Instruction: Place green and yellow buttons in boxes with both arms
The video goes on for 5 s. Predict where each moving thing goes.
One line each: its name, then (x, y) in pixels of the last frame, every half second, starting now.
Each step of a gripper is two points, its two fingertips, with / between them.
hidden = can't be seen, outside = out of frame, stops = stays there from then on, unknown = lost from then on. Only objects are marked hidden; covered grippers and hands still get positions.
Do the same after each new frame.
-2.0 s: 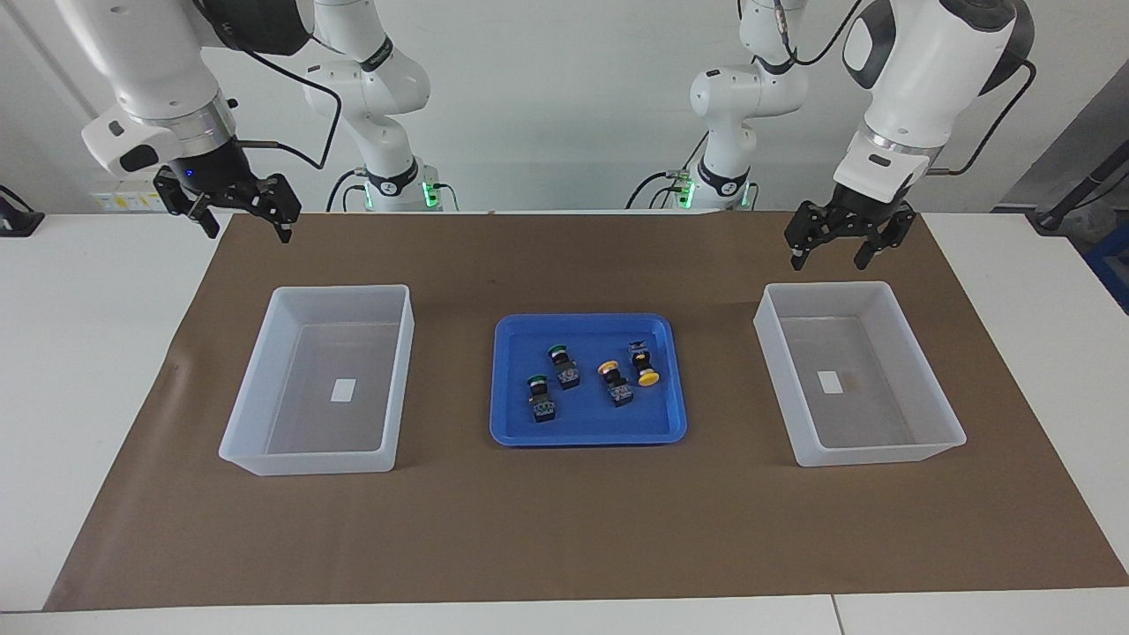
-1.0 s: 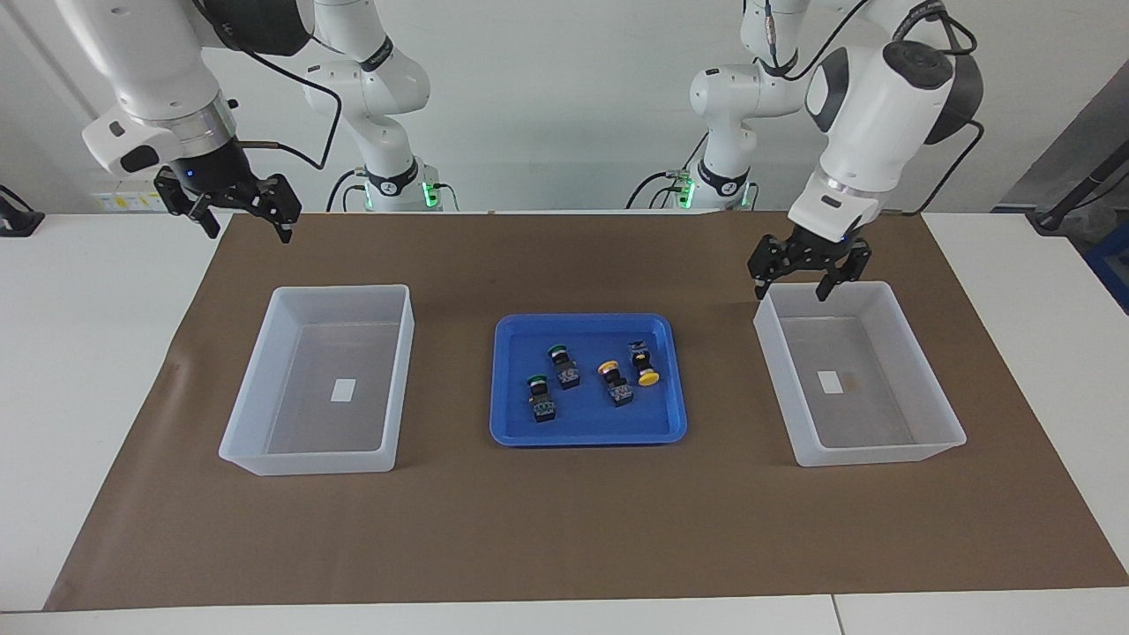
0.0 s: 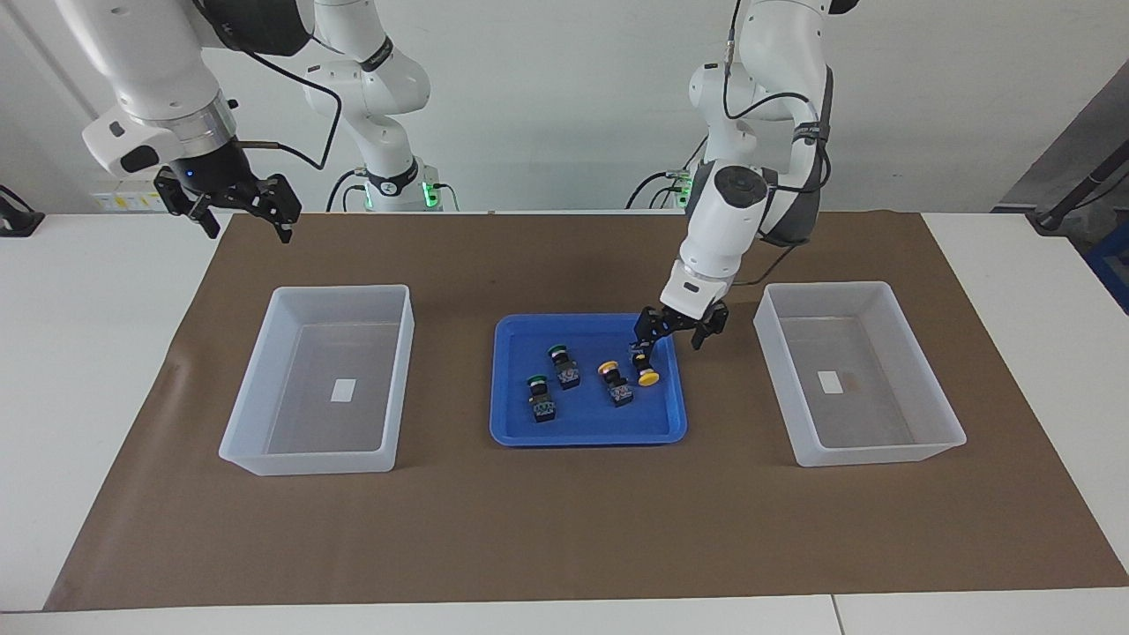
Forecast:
yellow button: (644, 365) (644, 365) (644, 365) (656, 370) (722, 378) (782, 382) (805, 385) (815, 386) (833, 385) (821, 389) (820, 390)
robot's left gripper: (650, 354)/(694, 348) (626, 368)/(668, 361) (625, 366)/(652, 361) (634, 369)/(648, 365) (699, 370)/(714, 365) (802, 376)/(819, 374) (811, 382)/(826, 381) (802, 381)/(818, 380) (820, 377)/(837, 376) (808, 375)/(855, 372) (790, 376)/(839, 372)
robot's right gripper: (216, 233)/(284, 238) (216, 233)/(284, 238) (216, 233)/(284, 238) (216, 233)/(284, 238) (217, 233)/(284, 238) (238, 235)/(306, 238) (355, 265)/(417, 258) (479, 316)/(533, 307) (547, 355)/(594, 342) (548, 374)/(590, 358) (555, 379)/(584, 368)

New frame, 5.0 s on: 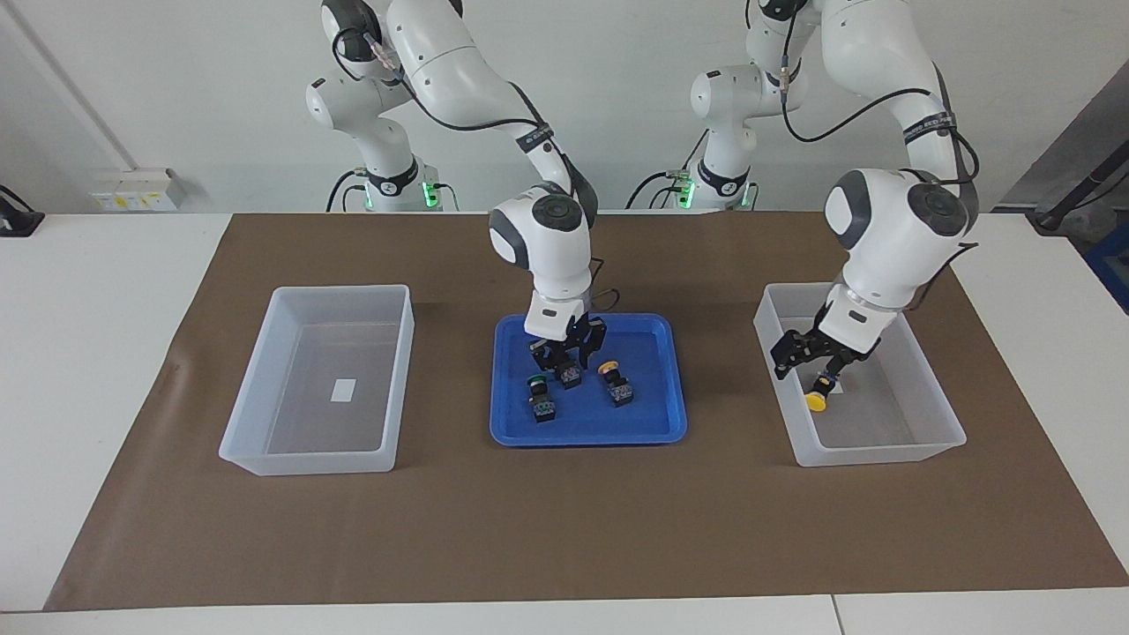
yellow button: (616, 383) (616, 383) (616, 383) (616, 383) (616, 383) (622, 384) (671, 385) (782, 374) (848, 371) (853, 362) (854, 356)
green button: (564, 367) (551, 365) (433, 360) (366, 381) (337, 390) (331, 397) stops
robot's left gripper: (783, 376)/(831, 372) (697, 384)/(740, 372) (629, 390)/(663, 378) (606, 399)/(638, 388) (603, 398)/(629, 390) (608, 398)/(626, 392) (662, 404)/(680, 394) (774, 386)/(795, 377) (852, 377)/(876, 374) (846, 368)/(868, 367) (845, 358)/(879, 357)
robot's right gripper: (556, 378)/(582, 368) (537, 376)/(557, 370) (423, 368)/(448, 361) (351, 393)/(375, 383) (328, 400)/(351, 391) (321, 406)/(344, 397) (303, 413)/(357, 394) (307, 406)/(363, 387) (445, 380)/(499, 364) (533, 390)/(578, 371) (518, 411)/(561, 390)

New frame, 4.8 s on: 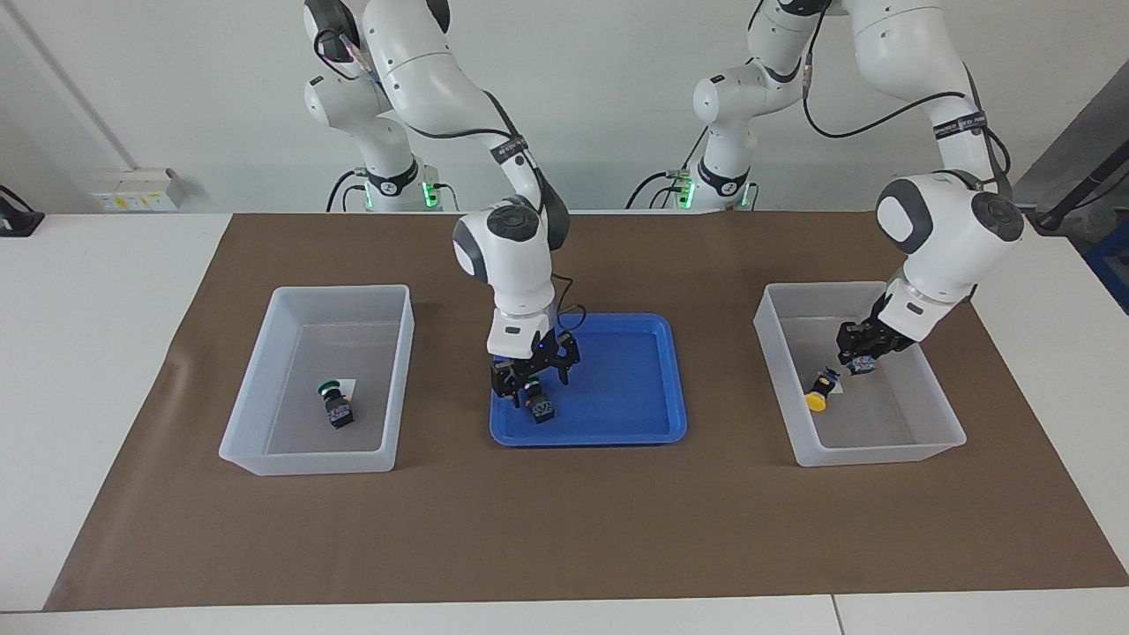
green button: (536, 399) (537, 399) (501, 388) (406, 373) (345, 372) (359, 374) stops
robot's left gripper: (846, 361)/(870, 360) (853, 343)/(892, 343) (840, 296)/(895, 301) (819, 262)/(878, 266) (805, 260)/(863, 262) (821, 261)/(879, 261) (850, 247)/(909, 248) (849, 250)/(908, 251) stops
robot's right gripper: (517, 406)/(561, 385) (526, 414)/(554, 400) (512, 404)/(532, 395) (375, 380)/(401, 371) (333, 381)/(357, 373) (321, 375)/(365, 359) (293, 353)/(354, 345) (267, 282)/(331, 285) (245, 223)/(309, 228) stops

